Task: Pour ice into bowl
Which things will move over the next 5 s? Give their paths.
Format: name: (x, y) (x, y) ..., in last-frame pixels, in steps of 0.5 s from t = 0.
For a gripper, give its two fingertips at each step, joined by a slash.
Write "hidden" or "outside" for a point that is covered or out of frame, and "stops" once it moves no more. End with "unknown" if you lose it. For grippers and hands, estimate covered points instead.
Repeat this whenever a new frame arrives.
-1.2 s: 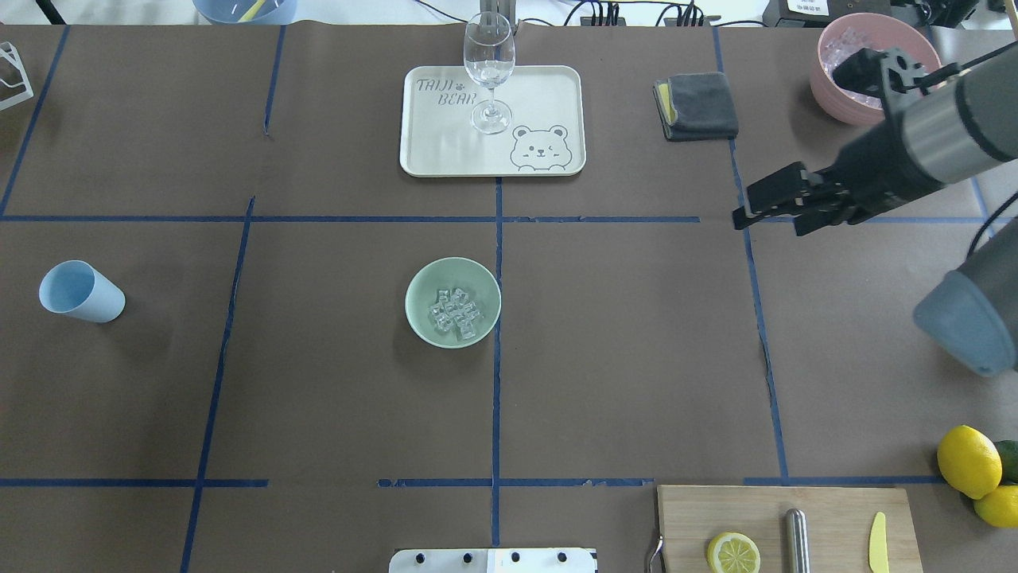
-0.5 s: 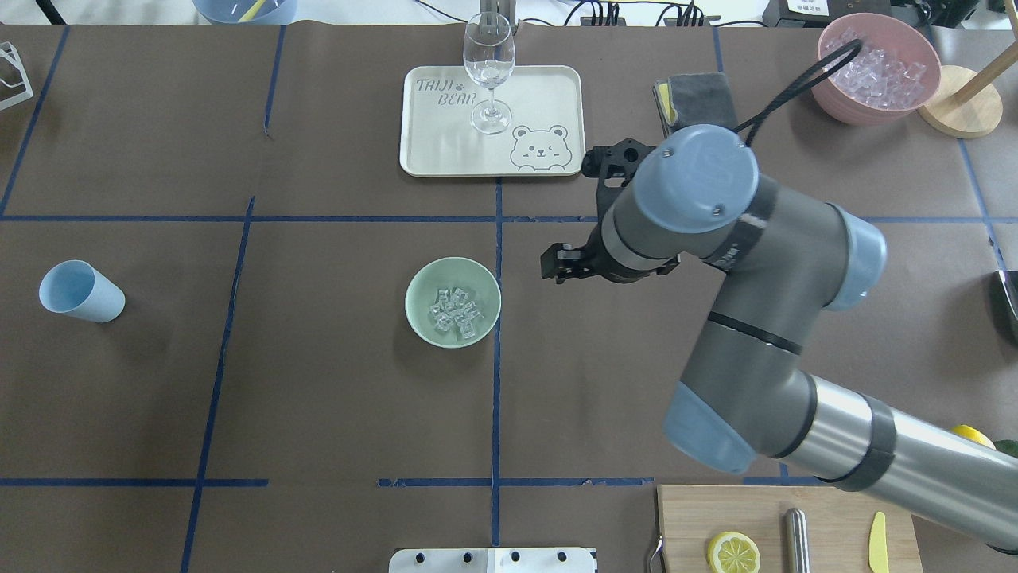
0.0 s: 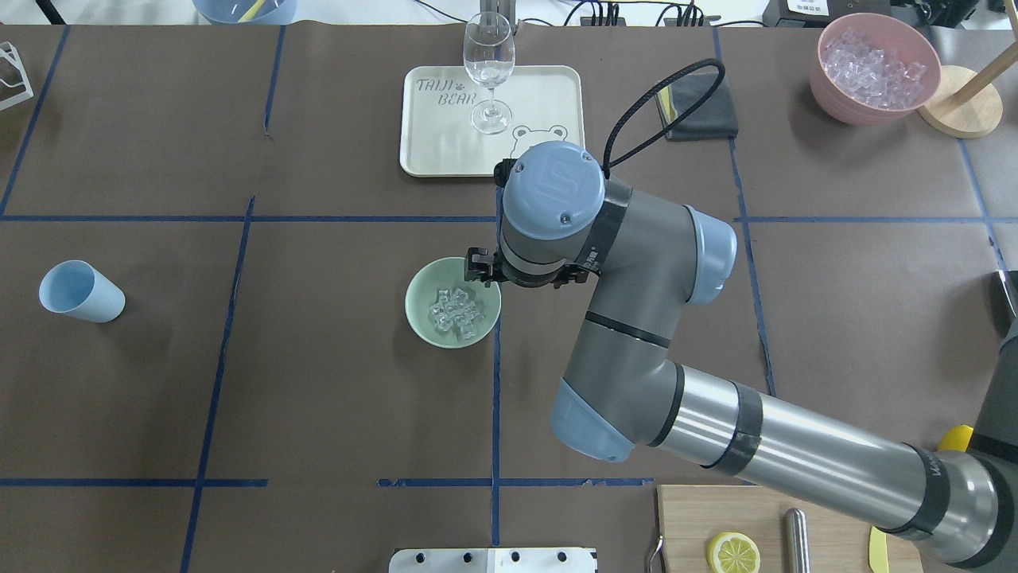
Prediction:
green bowl with ice: (453, 302) (453, 300) (452, 299) (461, 285) (522, 262) (660, 260) (811, 293) (867, 319) (879, 326) stops
robot's right gripper: (492, 281)/(554, 281) (471, 292)/(529, 293) (486, 298)/(513, 298) (498, 291)/(501, 291) (554, 256)/(557, 256) (704, 250)/(706, 249) (856, 287)/(859, 286) (903, 313)/(906, 312) (915, 320)/(917, 320) (915, 320)/(925, 319) (924, 293)/(969, 290)

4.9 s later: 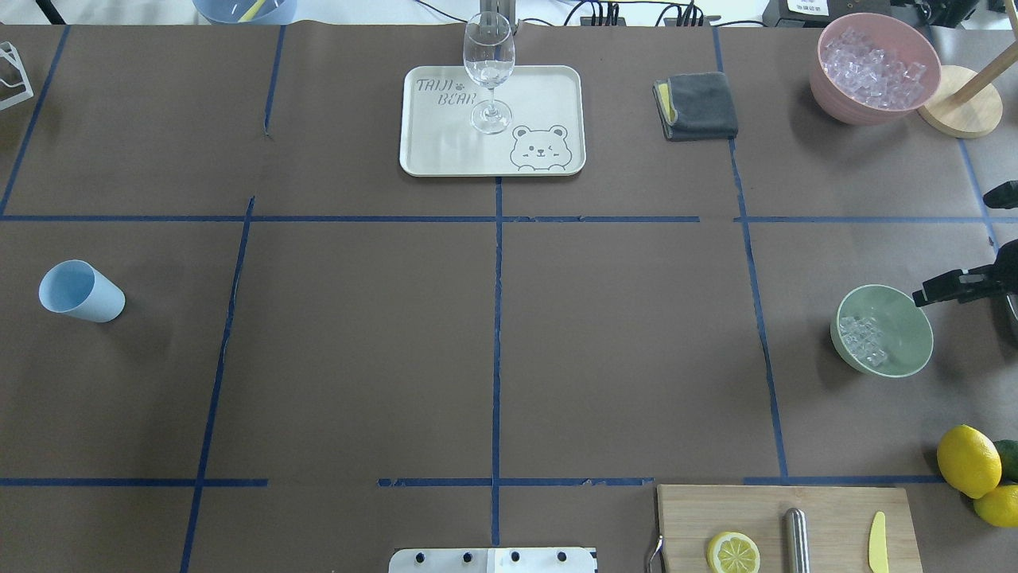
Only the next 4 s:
robot's right gripper: (920, 299)/(958, 295) (988, 272)/outside outside outside outside stops

